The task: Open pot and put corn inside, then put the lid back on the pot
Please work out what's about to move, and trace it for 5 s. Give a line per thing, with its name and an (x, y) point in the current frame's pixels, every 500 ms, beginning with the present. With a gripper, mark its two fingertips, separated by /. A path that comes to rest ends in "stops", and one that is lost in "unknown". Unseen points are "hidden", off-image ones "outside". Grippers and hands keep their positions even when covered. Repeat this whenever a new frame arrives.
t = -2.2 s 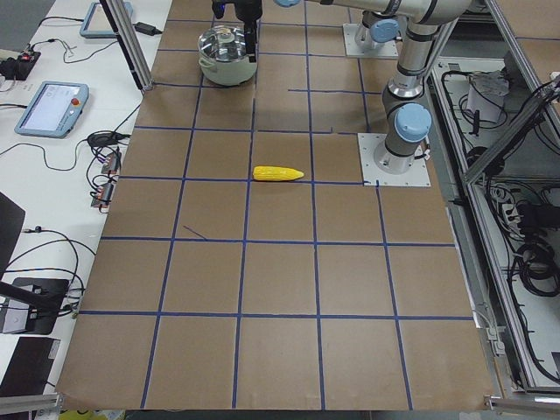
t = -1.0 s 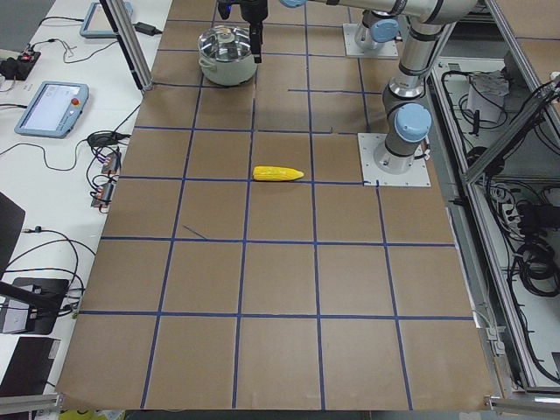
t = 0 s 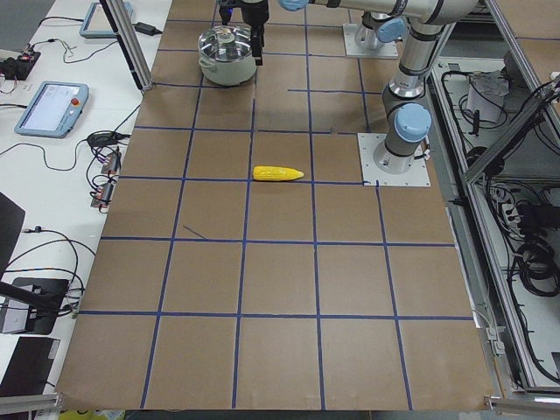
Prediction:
glass pot lid: (226, 42) (226, 42) (226, 42) (226, 41) (226, 40) (228, 33) (233, 13) (255, 3) (261, 1) stops
left gripper: (225, 26)/(225, 20) (225, 31)/(225, 25) (226, 37)/(226, 30) (226, 37)/(226, 31) (226, 35)/(226, 30) (228, 28)/(228, 23) (233, 8)/(233, 3) outside outside outside outside
right gripper: (259, 66)/(259, 58) (259, 66)/(259, 59) (259, 67)/(259, 59) (259, 67)/(259, 60) (259, 67)/(259, 60) (258, 72)/(258, 64) (256, 88)/(256, 79) (257, 134)/(257, 124) (259, 159)/(260, 149) (261, 180)/(262, 169) (264, 181)/(265, 171)

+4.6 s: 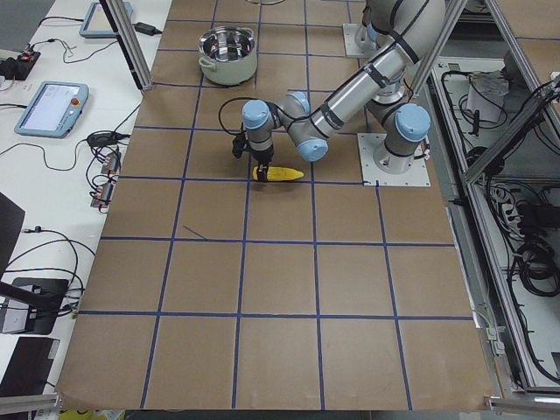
yellow corn cob: (277, 174) (277, 173) (269, 140) (258, 101) (242, 61) (232, 46) (228, 43) (228, 53) stops
glass pot lid: (264, 0) (265, 0) (265, 0) (264, 0) hidden hidden hidden hidden hidden hidden (229, 21)
right gripper: (262, 182)/(263, 171) (265, 180)/(266, 171) (258, 147)/(259, 137) (249, 107)/(249, 99) (233, 66)/(233, 58) (224, 51)/(224, 44) (220, 47)/(220, 39) (221, 54)/(221, 47) (226, 62)/(226, 54) (235, 70)/(235, 62) (243, 74)/(243, 65)

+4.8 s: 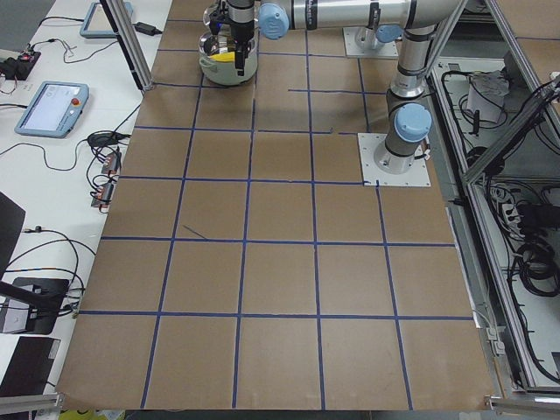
glass pot lid: (230, 18) (228, 26) (226, 35) (225, 38) stops
left gripper: (229, 12)/(229, 8) (227, 21)/(227, 17) (225, 30)/(225, 26) (224, 34)/(224, 30) (224, 36)/(224, 32) (224, 37)/(224, 32) (223, 38)/(223, 32) (223, 36)/(223, 30) (224, 28)/(224, 22) (225, 21)/(225, 15) (225, 18)/(225, 12)
right gripper: (241, 75)/(241, 66) (246, 72)/(246, 63) (252, 68)/(252, 60) stops

